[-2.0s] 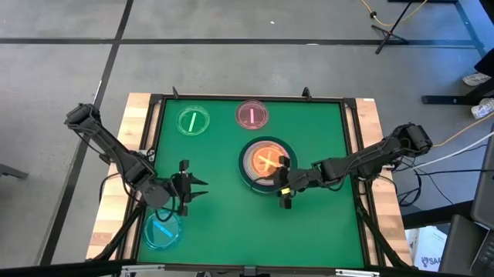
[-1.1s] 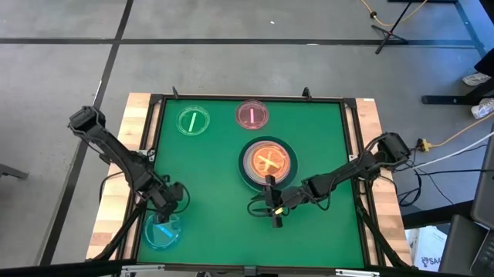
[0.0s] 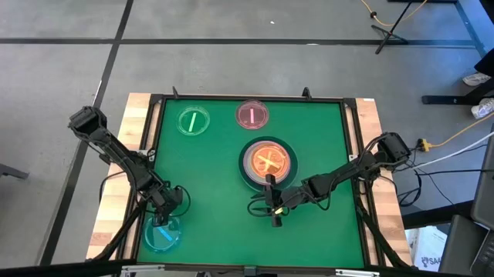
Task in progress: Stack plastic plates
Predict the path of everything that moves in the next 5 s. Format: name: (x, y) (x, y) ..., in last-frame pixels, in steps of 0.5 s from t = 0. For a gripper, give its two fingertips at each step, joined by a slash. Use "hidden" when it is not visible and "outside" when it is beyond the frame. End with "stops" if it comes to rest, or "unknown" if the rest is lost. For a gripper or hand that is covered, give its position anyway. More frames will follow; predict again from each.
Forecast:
translucent blue plate: (164, 233) (183, 226) (197, 220) (203, 216) (209, 211) (212, 208) (213, 205) (216, 200) (222, 190) (235, 180) (245, 174)
robot's left gripper: (168, 211)/(168, 215) (175, 212)/(175, 212) (196, 198)/(196, 198) (205, 191)/(205, 192) (208, 190)/(209, 195) (210, 196)/(211, 202) (210, 199)/(210, 205) (210, 199)/(210, 205) (209, 200)/(210, 206) stops
robot's right gripper: (252, 208)/(251, 198) (251, 208)/(251, 198) (250, 205)/(251, 192) (251, 208)/(250, 194) (240, 217)/(237, 204) (230, 227)/(225, 215) (227, 218)/(224, 211) (225, 212)/(225, 212) (227, 208)/(227, 207) (239, 198)/(239, 198) (261, 181)/(261, 181)

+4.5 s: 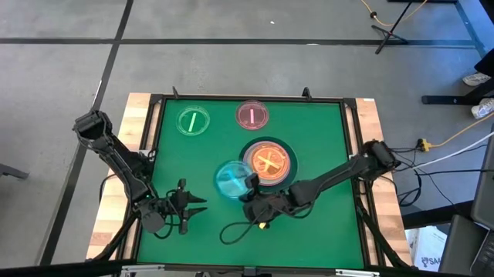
translucent blue plate: (235, 180) (245, 174) (256, 167) (267, 161) stops
robot's left gripper: (207, 202)/(207, 208) (207, 202)/(207, 208) (207, 201)/(207, 207) (207, 201)/(207, 207) (207, 201)/(208, 207) (208, 199)/(209, 205) (221, 165)/(222, 170) (202, 133)/(204, 137) (198, 128)/(200, 132) (199, 130)/(200, 134) (199, 130)/(200, 130)
robot's right gripper: (239, 198)/(239, 198) (261, 181)/(261, 181) (265, 177)/(265, 177) (265, 176)/(265, 174) (266, 164)/(268, 157) (264, 158)/(266, 152) (259, 155)/(261, 148) (261, 165)/(261, 158) (261, 166)/(261, 159) (261, 173)/(261, 166) (258, 171)/(258, 164)

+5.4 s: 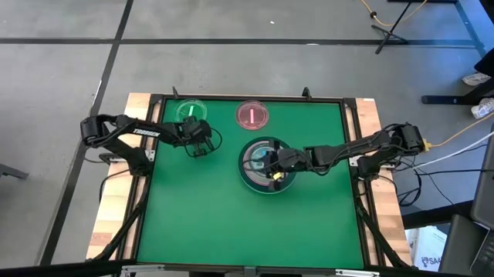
translucent green plate: (191, 113) (191, 113) (191, 113) (186, 113) (183, 114) stops
robot's left gripper: (203, 136)/(203, 136) (202, 132)/(203, 132) (198, 122)/(200, 126) (198, 122)/(200, 126) (195, 120)/(198, 124) (197, 122)/(199, 126) (191, 126)/(194, 130) (190, 123)/(192, 127) (191, 120)/(194, 123) stops
robot's right gripper: (254, 169)/(254, 162) (253, 167)/(254, 160) (252, 159)/(253, 152) stops

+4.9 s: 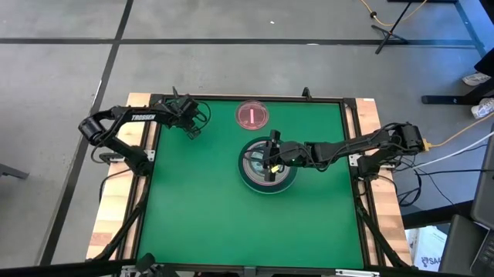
translucent green plate: (181, 112) (184, 113) (218, 125) (233, 138) (235, 141) (238, 138) (249, 148) (261, 157) (266, 160) stops
robot's left gripper: (188, 121)/(191, 124) (192, 124)/(192, 124) (215, 137)/(215, 137) (225, 152)/(225, 152) (227, 154)/(227, 154) (231, 151)/(230, 154) (227, 143)/(227, 149) stops
robot's right gripper: (251, 157)/(252, 149) (252, 153)/(253, 146) (246, 159)/(246, 148) (239, 159)/(239, 149) (241, 156)/(241, 151) (242, 151)/(242, 151) (256, 153)/(256, 153) (269, 170)/(269, 170) (266, 175)/(266, 173) (266, 165)/(265, 155) (264, 114)/(268, 107)

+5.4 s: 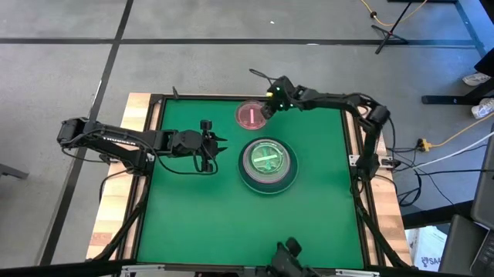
translucent pink plate: (252, 115) (252, 115) (252, 115) (252, 119) (255, 107) (267, 122) (269, 152) (267, 157) stops
robot's left gripper: (227, 141)/(227, 147) (227, 141)/(227, 148) (227, 141)/(228, 148) (227, 141)/(228, 148) (227, 141)/(227, 148) (227, 141)/(227, 148) (227, 141)/(227, 148) (227, 141)/(227, 148) (225, 144)/(224, 150) (211, 150)/(211, 152) (203, 151)/(203, 152)
robot's right gripper: (263, 109)/(269, 105) (262, 114)/(268, 110) (264, 114)/(266, 112) (264, 111)/(264, 111) (266, 95)/(266, 95) (275, 106)/(275, 106) (273, 136)/(273, 136) (268, 143)/(269, 142) (276, 145)/(277, 139) (287, 139)/(289, 133) (301, 134)/(301, 133)

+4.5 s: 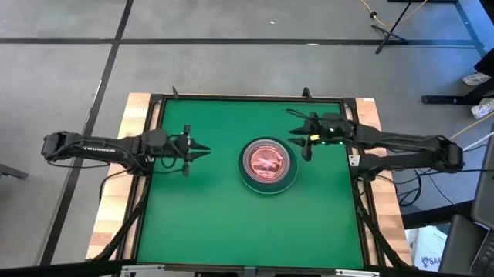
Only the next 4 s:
robot's left gripper: (211, 150)/(211, 152) (203, 151)/(203, 152) (200, 152)/(200, 153) (200, 151)/(200, 151) (200, 151)/(200, 152) (198, 151)/(198, 152) (199, 155)/(199, 156) (196, 147)/(196, 148) (196, 147)/(196, 148)
robot's right gripper: (287, 139)/(289, 133) (301, 134)/(301, 133) (310, 137)/(310, 137) (310, 141)/(310, 141) (309, 145)/(309, 145) (308, 154)/(308, 154) stops

